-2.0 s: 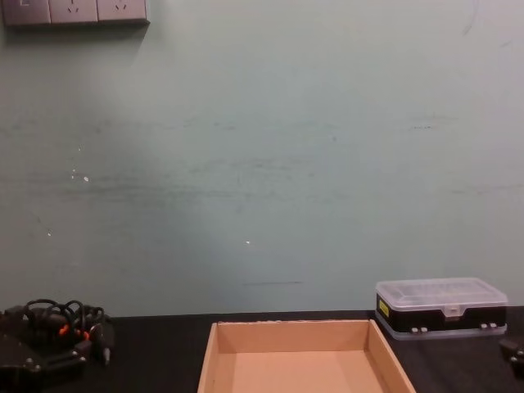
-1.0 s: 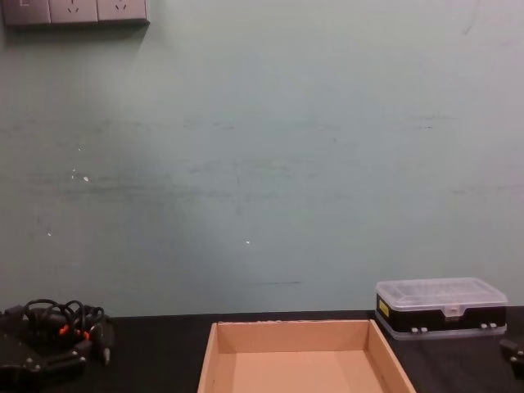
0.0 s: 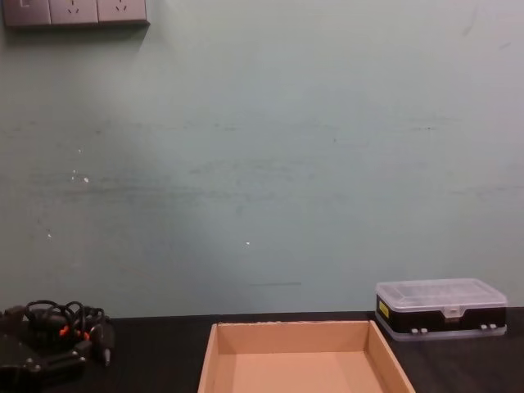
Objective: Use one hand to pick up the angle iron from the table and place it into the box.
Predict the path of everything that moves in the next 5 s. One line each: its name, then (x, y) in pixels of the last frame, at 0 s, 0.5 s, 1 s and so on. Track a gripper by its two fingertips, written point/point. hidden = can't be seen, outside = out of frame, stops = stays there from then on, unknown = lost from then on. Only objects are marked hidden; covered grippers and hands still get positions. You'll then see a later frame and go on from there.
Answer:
robot's right gripper: outside outside outside outside outside outside outside outside outside outside (452, 361)/(480, 344)

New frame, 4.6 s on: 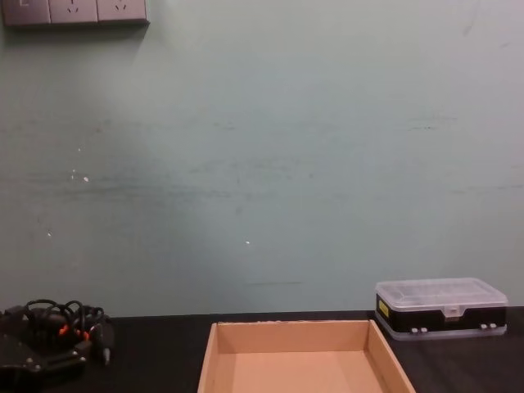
silver angle iron bracket: hidden hidden (391, 318) (359, 338) (350, 354) (347, 359) (344, 367) (344, 379) stops
robot's right gripper: outside (440, 342)/(468, 327) (387, 294)/(411, 282) (350, 323)/(373, 309) (343, 339)/(366, 325) (335, 346)/(357, 333) (334, 348)/(358, 334) (323, 355)/(369, 328) (322, 355)/(371, 327) (334, 344)/(384, 311) (377, 389)/(433, 344)

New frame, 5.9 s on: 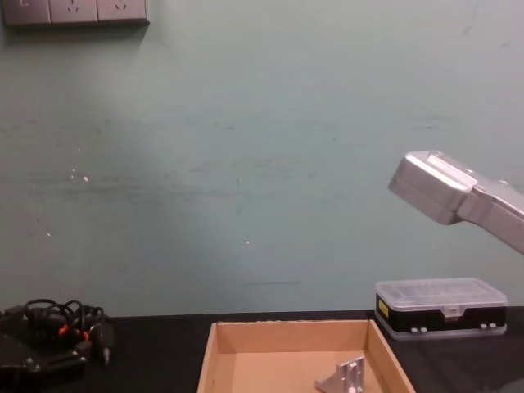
silver angle iron bracket: hidden hidden hidden hidden hidden hidden hidden hidden (364, 363) (332, 345) (308, 356)
robot's right gripper: outside outside outside outside outside outside outside outside (372, 331)/(377, 328) (340, 315)/(345, 313) (313, 329)/(317, 326)

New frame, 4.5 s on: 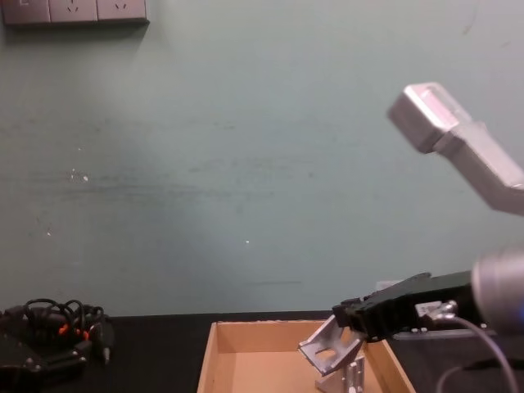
silver angle iron bracket: (332, 345) (308, 356) (304, 366) (303, 368) (306, 375) stops
robot's right gripper: (340, 315)/(345, 313) (313, 329)/(317, 326) (308, 338)/(312, 335) (306, 341)/(310, 338) (295, 348)/(317, 333) (284, 357)/(326, 326) (283, 354)/(331, 319) (288, 336)/(339, 300) (304, 391)/(349, 339) outside outside

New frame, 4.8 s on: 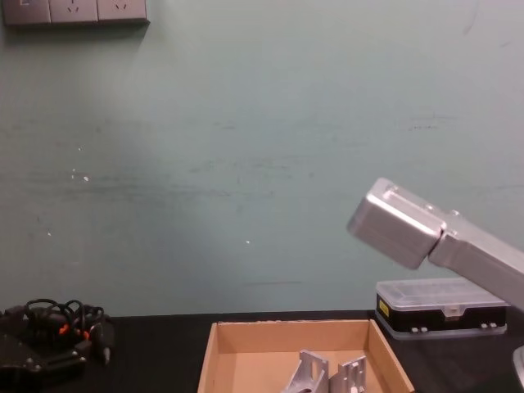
silver angle iron bracket: hidden hidden hidden hidden hidden hidden hidden hidden (265, 350) (257, 356) (255, 371)
robot's right gripper: outside outside outside outside outside outside outside outside (284, 350)/(288, 345) (273, 353)/(277, 349) (269, 373)/(273, 368)

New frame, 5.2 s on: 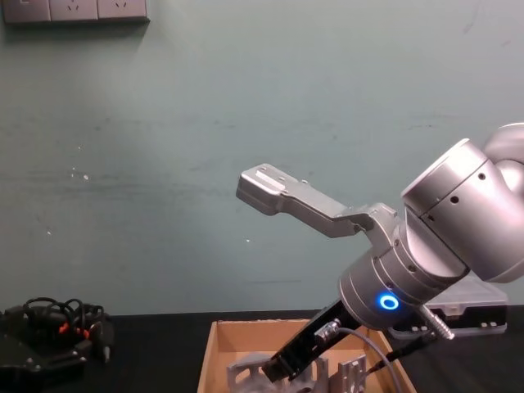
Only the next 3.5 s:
robot's right gripper: (270, 373)/(274, 369) (263, 378)/(276, 364) (252, 390)/(285, 356) (248, 391)/(288, 347) (261, 344)/(307, 305) (289, 320)/(343, 284) (311, 325)/(369, 289) (313, 330)/(371, 293)

